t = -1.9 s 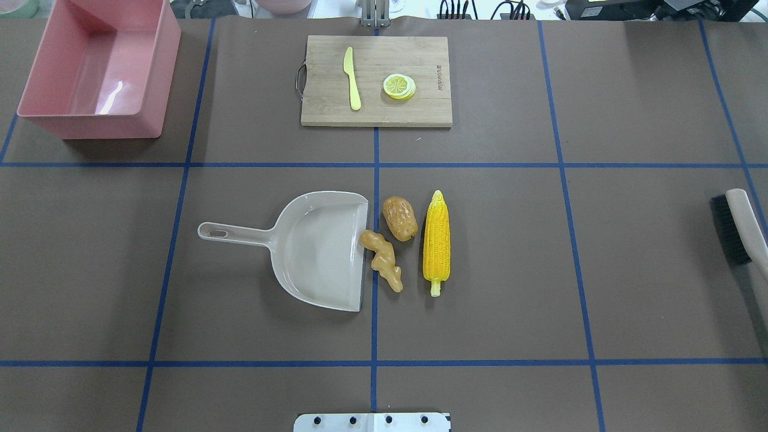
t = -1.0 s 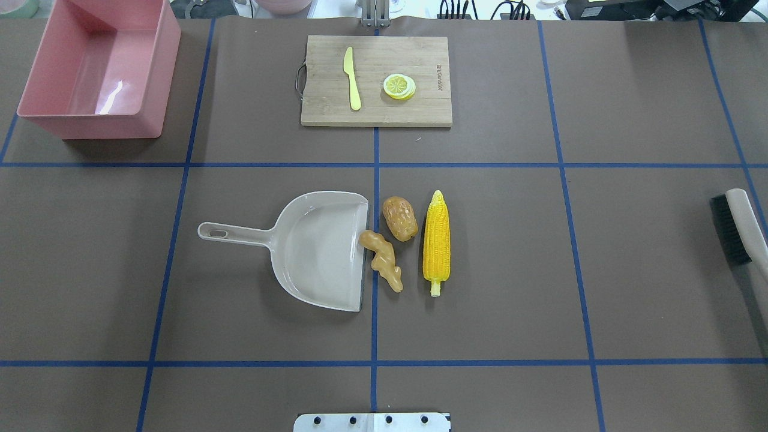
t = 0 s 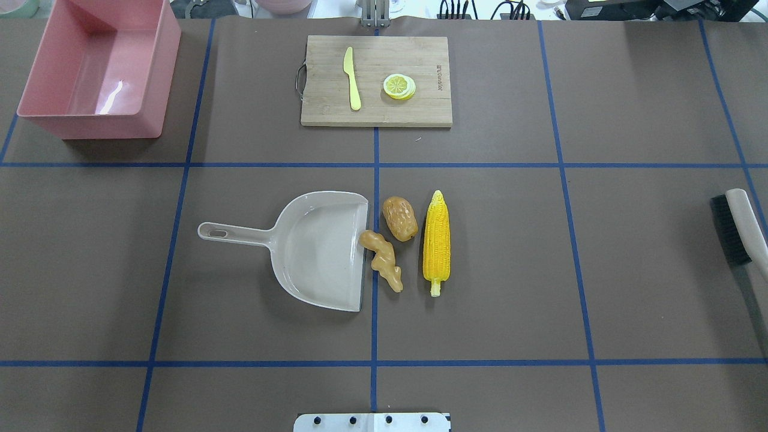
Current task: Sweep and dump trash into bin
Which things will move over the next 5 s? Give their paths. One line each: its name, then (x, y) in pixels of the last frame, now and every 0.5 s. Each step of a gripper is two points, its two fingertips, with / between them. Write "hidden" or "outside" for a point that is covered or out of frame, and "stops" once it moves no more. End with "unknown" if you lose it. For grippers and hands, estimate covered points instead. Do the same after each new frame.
robot's left gripper: outside outside outside outside (32, 106)/(54, 141) (122, 108)/(135, 151) (199, 136)/(203, 183) (214, 143)/(210, 192) (231, 140)/(226, 192) (237, 154)/(234, 204) (239, 175)/(236, 222)
robot's right gripper: outside outside outside outside outside outside outside outside outside outside (760, 302)/outside

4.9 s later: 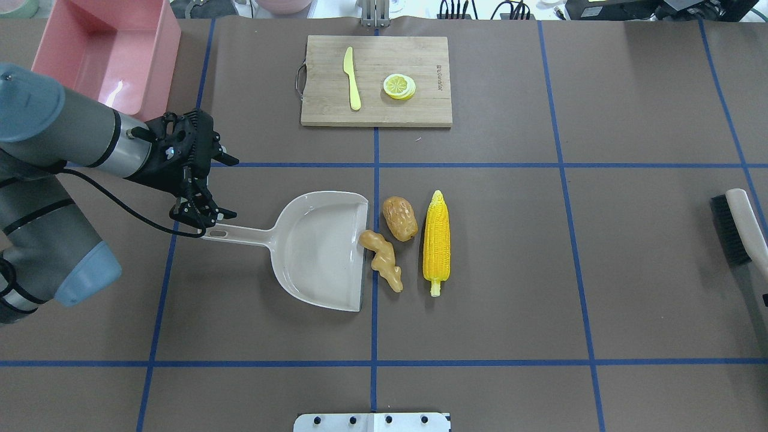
white brush with black bristles: (748, 241) (748, 241) (739, 240) (729, 238) (704, 232) (644, 220) (577, 233) (509, 247) (478, 263) (452, 269) (431, 264)
yellow corn cob: (437, 242) (437, 242) (437, 242) (437, 242) (437, 242) (437, 242) (437, 242) (437, 242) (435, 242) (424, 242) (404, 240)
brown potato: (400, 218) (400, 218) (400, 218) (400, 218) (400, 218) (400, 218) (400, 218) (400, 218) (400, 218) (395, 216) (382, 209)
robot's left gripper: (236, 166)/(233, 215) (250, 195)/(249, 240) (256, 209)/(254, 254) (261, 218)/(259, 262) (260, 219)/(259, 263) (262, 222)/(260, 265) (265, 226)/(264, 269) (266, 228)/(265, 271) stops
robot's right gripper: (761, 301)/outside (757, 305)/outside (759, 308)/outside (761, 306)/outside (727, 297)/(740, 295) (653, 278)/(666, 277) (560, 276)/(573, 275) (511, 299)/(525, 298) (474, 332)/(488, 331) (451, 328)/(465, 328) (425, 323)/(440, 322)

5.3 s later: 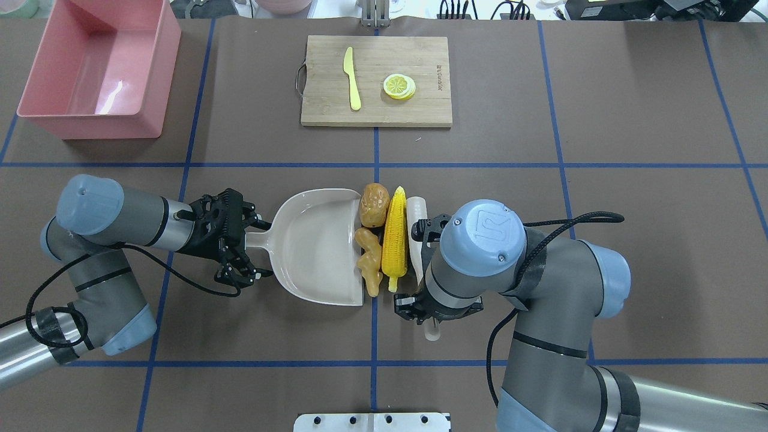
white brush with black bristles: (421, 262) (399, 256) (382, 251) (368, 248) (358, 246) (357, 241) (368, 232) (394, 230) (454, 218) (535, 197) (641, 194)
yellow corn cob: (395, 239) (374, 236) (358, 234) (343, 234) (332, 235) (330, 234) (335, 230) (338, 230) stops
brown potato: (373, 205) (353, 200) (337, 203) (323, 206) (314, 208) (311, 208) (314, 207) (317, 206) stops
tan ginger root: (368, 260) (347, 258) (331, 260) (316, 261) (303, 259) (298, 257) (300, 257) (303, 256) stops
robot's right gripper: (416, 320)/(430, 320) (394, 314)/(408, 314) (374, 310)/(388, 309) (361, 308)/(376, 307) (351, 306)/(366, 305) (345, 299)/(360, 298) (357, 288)/(371, 288) (390, 292)/(405, 292) (426, 276)/(442, 276) (530, 254)/(546, 254) (653, 256)/(669, 255)

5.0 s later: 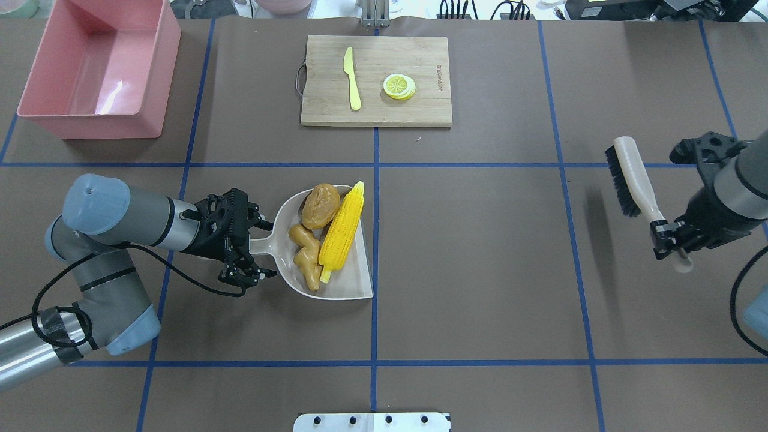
white dustpan: (302, 244) (305, 244) (309, 245) (312, 246) (311, 228) (307, 196) (303, 164) (284, 120) (247, 79) (201, 58) (144, 30)
white brush with black bristles: (641, 194) (705, 213) (722, 222) (725, 227) (724, 233) (723, 238) (723, 244) stops
yellow corn cob: (343, 230) (344, 231) (350, 234) (355, 236) (352, 217) (344, 184) (336, 150) (310, 106) (262, 58) (207, 34) (146, 5)
brown potato: (320, 206) (321, 207) (328, 208) (333, 209) (328, 192) (316, 164) (305, 135) (273, 96) (221, 59) (167, 44) (112, 25)
tan ginger root: (307, 256) (309, 257) (314, 258) (317, 258) (315, 242) (309, 213) (304, 185) (283, 143) (248, 97) (199, 72) (144, 41)
robot's left gripper: (274, 230)/(273, 273) (274, 231)/(274, 271) (279, 240)/(278, 262) (281, 243)/(280, 259) (283, 239)/(283, 255) (281, 212)/(282, 229) (271, 183)/(277, 197) (248, 143)/(258, 156) (220, 112)/(233, 119) (175, 90)/(190, 93) (132, 66)/(145, 63)
robot's right gripper: (653, 256)/(669, 255) (730, 279)/(745, 277) (745, 288)/(759, 287) (745, 290)/(758, 289) (747, 300)/(760, 298) (746, 307)/(759, 306) (745, 309)/(760, 307) (736, 309)/outside (742, 296)/outside outside outside

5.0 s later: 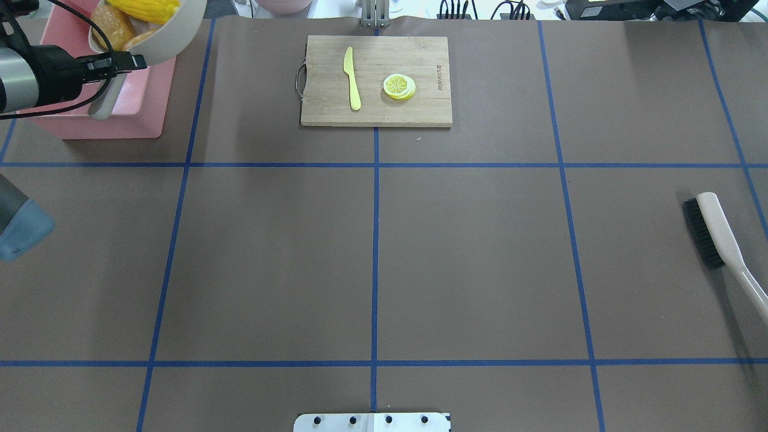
white dustpan: (144, 30) (131, 38) (112, 44) (110, 48) (116, 52) (135, 69) (157, 81) (176, 76) (194, 64) (223, 99) (252, 134)
yellow corn cob: (146, 5) (121, 24) hidden hidden (130, 67) hidden (128, 66) stops
brown potato: (112, 25) hidden hidden hidden (88, 98) (88, 97) hidden (84, 94) stops
robot's left gripper: (132, 66)/(145, 63) (124, 74)/(133, 61) (101, 71)/(106, 54) (102, 72)/(106, 55) (107, 76)/(111, 59) (122, 103)/(129, 89) (129, 116)/(137, 108) (136, 99)/(145, 98) (151, 87)/(159, 96) (189, 104)/(194, 121) (214, 140)/(217, 158)

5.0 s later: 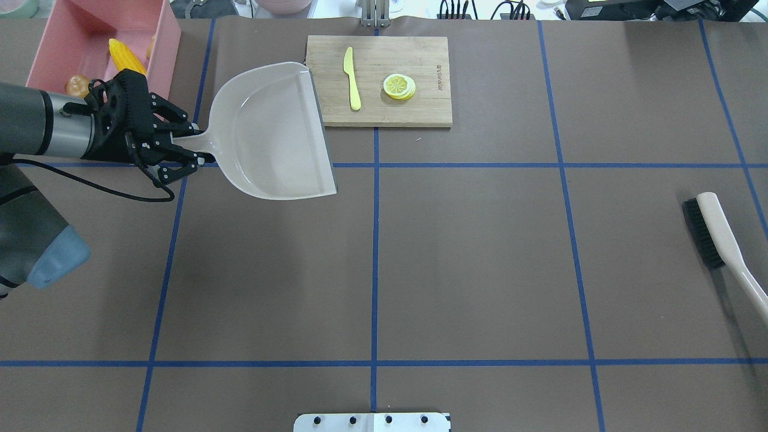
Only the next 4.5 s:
white dustpan: (252, 134) (262, 188) (267, 220) (281, 245) (284, 242) (285, 237) (289, 235) (292, 233) stops
robot's left gripper: (214, 140)/(217, 158) (229, 181)/(228, 198) (236, 213)/(234, 229) (252, 231)/(249, 247) (255, 229)/(252, 245) (255, 225)/(252, 241) (258, 221)/(256, 237) (263, 224)/(262, 240) stops

